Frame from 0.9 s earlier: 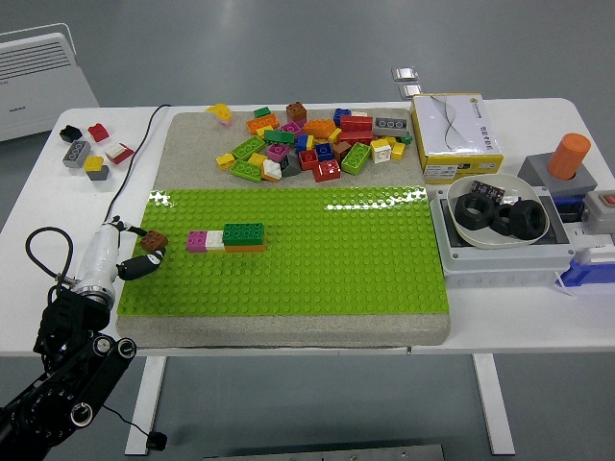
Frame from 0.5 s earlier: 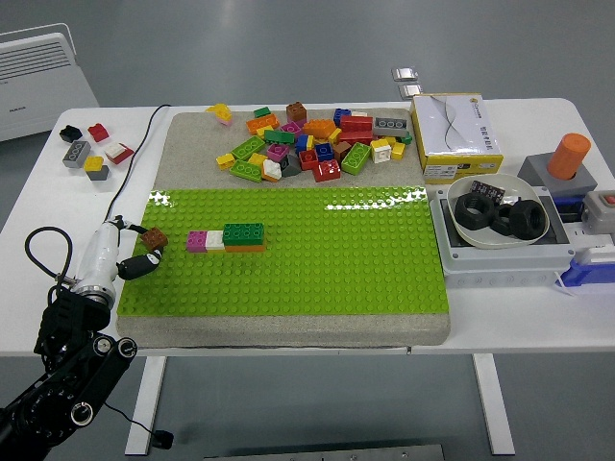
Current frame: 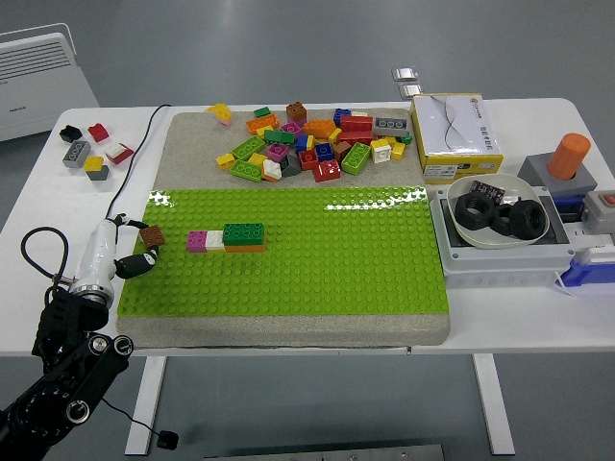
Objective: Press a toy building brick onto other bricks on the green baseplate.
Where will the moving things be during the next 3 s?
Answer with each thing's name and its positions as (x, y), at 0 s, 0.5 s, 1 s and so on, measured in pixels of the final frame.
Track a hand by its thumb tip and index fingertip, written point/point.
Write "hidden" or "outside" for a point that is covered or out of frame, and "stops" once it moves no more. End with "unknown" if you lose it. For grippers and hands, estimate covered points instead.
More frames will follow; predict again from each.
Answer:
brown toy brick: (152, 236) (167, 225) (187, 228) (200, 231) (204, 230) (200, 227) (209, 230)
robot hand: (155, 248)/(147, 226) (169, 237)/(163, 214) (188, 240)/(185, 216) (202, 244)/(199, 220) (205, 243)/(204, 219) (202, 238)/(200, 214) (211, 243)/(209, 219)

